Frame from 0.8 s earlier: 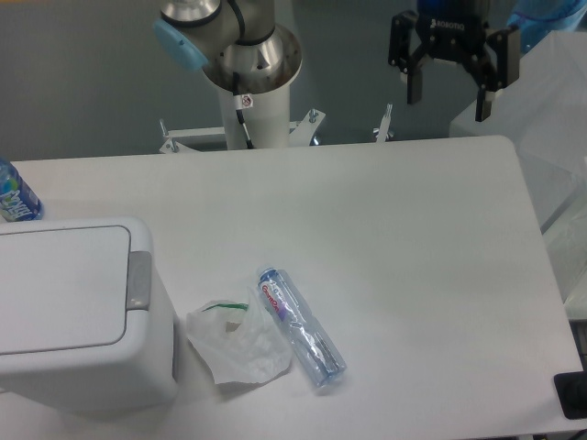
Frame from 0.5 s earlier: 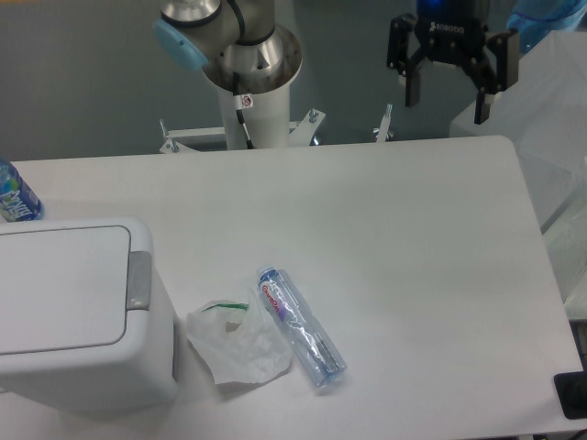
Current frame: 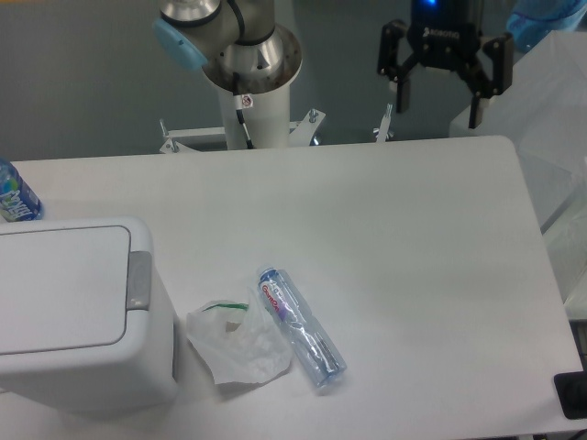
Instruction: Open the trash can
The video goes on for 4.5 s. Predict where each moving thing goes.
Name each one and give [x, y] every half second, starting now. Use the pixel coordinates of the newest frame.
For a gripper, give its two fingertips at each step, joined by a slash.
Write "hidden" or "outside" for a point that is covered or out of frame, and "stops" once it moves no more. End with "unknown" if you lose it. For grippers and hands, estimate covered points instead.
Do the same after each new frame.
gripper: [479, 121]/[411, 107] [425, 175]/[350, 167] [323, 244]/[246, 237] [248, 281]/[171, 275] [227, 284]/[152, 277] [214, 290]/[140, 282] [215, 294]/[142, 286] [216, 296]/[144, 289] [220, 295]/[141, 287] [294, 285]/[215, 286]

